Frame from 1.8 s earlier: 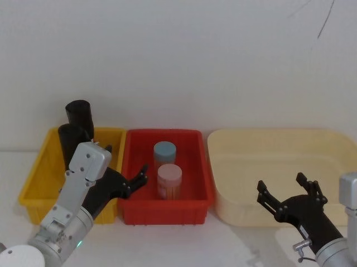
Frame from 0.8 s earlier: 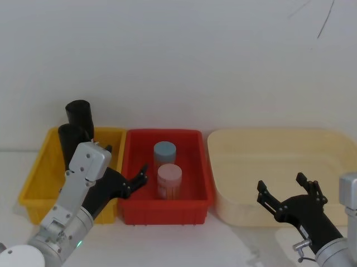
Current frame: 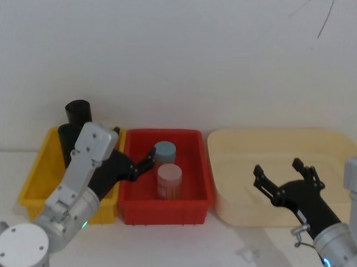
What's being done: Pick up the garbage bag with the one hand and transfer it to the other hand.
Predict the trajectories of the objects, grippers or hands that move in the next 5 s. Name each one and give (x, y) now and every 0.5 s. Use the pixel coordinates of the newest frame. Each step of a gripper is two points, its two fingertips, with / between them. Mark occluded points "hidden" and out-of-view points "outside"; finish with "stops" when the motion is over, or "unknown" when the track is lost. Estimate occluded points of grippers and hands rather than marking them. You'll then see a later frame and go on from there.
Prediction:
robot's left gripper: (120, 129)/(155, 150) (109, 86)/(147, 110) (55, 98)/(95, 121) (39, 111)/(78, 131) (24, 122)/(62, 137) (27, 128)/(63, 140) (45, 130)/(78, 141) (60, 128)/(90, 139) (66, 126)/(95, 138) stops
robot's right gripper: (257, 168)/(294, 160) (227, 116)/(263, 109) (174, 94)/(209, 85) (158, 103)/(191, 91) (165, 117)/(198, 106) (174, 126)/(205, 115) (174, 133)/(204, 122) (172, 134)/(202, 123) (167, 147)/(195, 134) (156, 156)/(183, 141) (151, 164)/(177, 148)

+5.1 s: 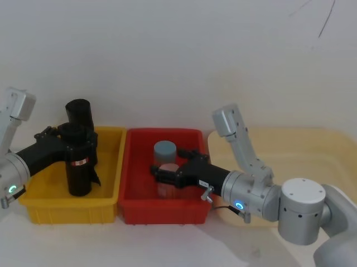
black garbage bag roll: (76, 160) (76, 160) (76, 160) (76, 159) (77, 158) (81, 143) (106, 107) (160, 94) (213, 81) (247, 83) (258, 87)
pink-lidded toothpick jar: (170, 182) (170, 182) (169, 182) (168, 182) (168, 181) (171, 169) (194, 138) (246, 131) (298, 124) (311, 176) (308, 167)
robot's left gripper: (68, 125)/(97, 138) (68, 125)/(97, 138) (68, 125)/(97, 138) (73, 127)/(92, 135) (75, 128)/(90, 134) (80, 115)/(93, 121) (104, 69)/(116, 77) (153, 42)/(165, 51) (217, 43)/(227, 51) (257, 50)/(267, 58) (268, 54)/(278, 62)
robot's right gripper: (151, 167)/(176, 150) (152, 175)/(177, 157) (152, 180)/(176, 161) (154, 178)/(170, 165) (154, 178)/(170, 166) (155, 165)/(171, 152) (179, 122)/(197, 108) (228, 101)/(248, 88) (286, 108)/(308, 99) (314, 120)/(347, 109) (307, 122)/(343, 108)

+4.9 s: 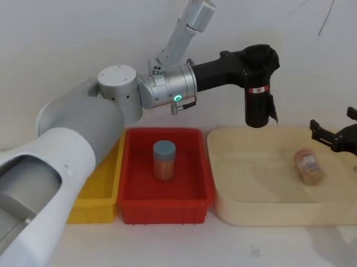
black garbage bag roll: (258, 86) (261, 88) (261, 87) (261, 86) (261, 86) (261, 84) (262, 83) (280, 91) (301, 103) (312, 117) (315, 133)
pink-lidded toothpick jar: (310, 167) (304, 167) (304, 167) (304, 167) (304, 167) (304, 167) (305, 167) (305, 167) (305, 167) (310, 167) (318, 167)
robot's left gripper: (267, 53)/(277, 62) (271, 55)/(280, 63) (272, 55)/(281, 64) (272, 56)/(282, 64) (272, 55)/(282, 64) (272, 55)/(282, 64) (272, 55)/(283, 65) (268, 51)/(288, 70) stops
robot's right gripper: (312, 122)/(347, 109) (283, 118)/(316, 100) (246, 116)/(276, 94) (236, 106)/(267, 84) (240, 95)/(266, 79) (246, 89)/(262, 79) (246, 88)/(262, 79) (250, 89)/(266, 80) (284, 96)/(302, 89) (294, 109)/(324, 98) (296, 114)/(331, 102)

